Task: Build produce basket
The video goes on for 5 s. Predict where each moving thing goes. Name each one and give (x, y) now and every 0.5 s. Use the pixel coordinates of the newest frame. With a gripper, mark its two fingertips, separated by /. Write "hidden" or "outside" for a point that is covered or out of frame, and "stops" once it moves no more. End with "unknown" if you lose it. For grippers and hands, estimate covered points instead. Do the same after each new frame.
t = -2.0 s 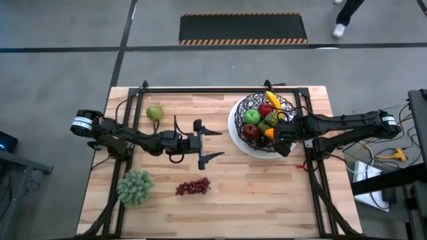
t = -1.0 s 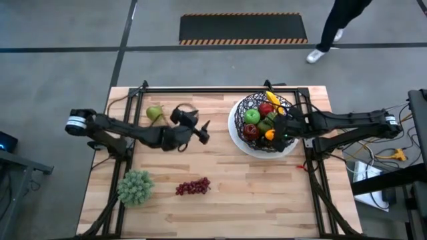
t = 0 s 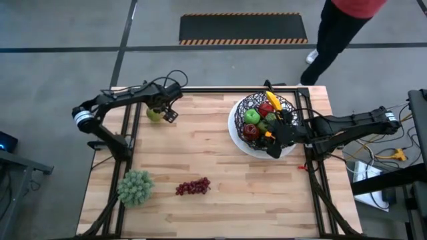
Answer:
green pear: (155, 113) (153, 113) (152, 113) (151, 112) (151, 112) (158, 113) (174, 119) (184, 123) (184, 121) (179, 111) (182, 117)
robot's left gripper: (156, 106)/(165, 114) (153, 106)/(162, 115) (149, 103)/(158, 113) (150, 103)/(158, 112) (148, 105)/(157, 114) (150, 107)/(157, 114) (176, 110)/(183, 117) (186, 116)/(193, 124) (187, 124)/(196, 128) (177, 115)/(186, 118) (178, 106)/(179, 116)

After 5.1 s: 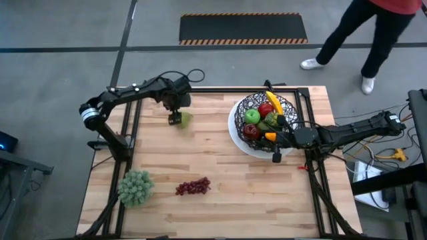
green pear: (183, 119) (182, 117) (180, 116) (181, 117) (175, 117) (173, 117) (199, 112) (218, 127) (233, 137) (238, 140) (238, 140)
robot's left gripper: (177, 107)/(178, 116) (175, 106)/(180, 114) (176, 108)/(181, 121) (182, 107)/(185, 121) (177, 108)/(180, 122) (174, 110)/(176, 121) (199, 103)/(203, 115) (219, 117)/(223, 132) (234, 127)/(238, 143) (239, 130)/(243, 146) (239, 131)/(243, 146)
robot's right gripper: (258, 140)/(259, 131) (258, 139)/(259, 131) (258, 139)/(259, 131) (258, 139)/(259, 131) (258, 139)/(259, 131) (258, 139)/(259, 131) (257, 139)/(258, 131) (257, 139)/(258, 131) (245, 141)/(246, 127) (238, 141)/(239, 130) (238, 140)/(239, 132)

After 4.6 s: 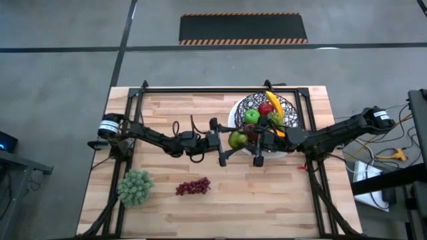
green pear: (238, 140) (238, 140) (244, 137) (258, 126) (266, 119) (265, 119) stops
robot's left gripper: (239, 130)/(243, 146) (239, 130)/(243, 147) (238, 129)/(242, 149) (233, 124)/(238, 144) (218, 113)/(226, 132) (210, 113)/(218, 132) (210, 113)/(218, 132) (210, 113)/(218, 132) (210, 113)/(218, 132) (216, 138)/(219, 158) (200, 172)/(202, 190)
robot's right gripper: (238, 140)/(239, 131) (238, 140)/(239, 132) (238, 139)/(239, 132) (256, 120)/(260, 114) (269, 106)/(274, 103) (267, 106)/(272, 103) (259, 106)/(265, 104) (256, 109)/(263, 106) (257, 107)/(267, 103) (256, 124)/(262, 116) (257, 147)/(260, 136)

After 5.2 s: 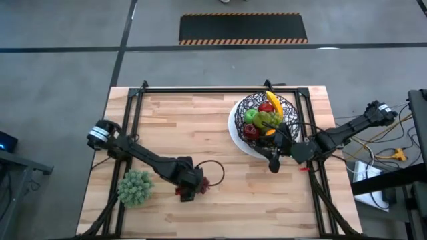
bunch of red grapes: (193, 187) (193, 187) (197, 185) (204, 183) (240, 163) (257, 137) (264, 135) (266, 134) (264, 137) (261, 140) (261, 142)
robot's left gripper: (193, 174)/(194, 191) (193, 177)/(193, 189) (193, 182)/(193, 184) (204, 181)/(204, 181) (237, 159)/(237, 159) (254, 133)/(254, 133) (263, 129)/(263, 129) (263, 128)/(263, 128) (262, 129)/(263, 130) (262, 127)/(263, 133) (263, 135)/(264, 140)
robot's right gripper: (256, 149)/(259, 138) (257, 149)/(260, 138) (257, 149)/(260, 139) (260, 152)/(263, 141) (266, 154)/(268, 142) (276, 158)/(274, 145) (287, 160)/(283, 147) (288, 160)/(284, 147) (287, 160)/(284, 147) (287, 160)/(283, 147) (285, 162)/(281, 149)

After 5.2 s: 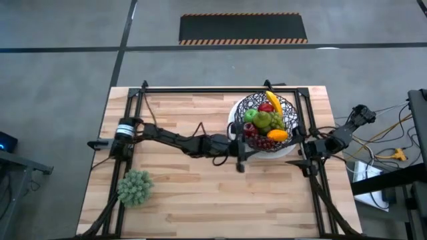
robot's left gripper: (260, 143)/(261, 149) (229, 143)/(230, 149) (200, 134)/(201, 140) (176, 126)/(178, 132) (169, 124)/(171, 129) stops
robot's right gripper: (283, 163)/(279, 150) (272, 150)/(272, 137) (262, 141)/(263, 129) (264, 133)/(266, 121) (267, 129)/(270, 117) (277, 129)/(280, 117) (279, 120)/(284, 109) (278, 115)/(284, 107) stops

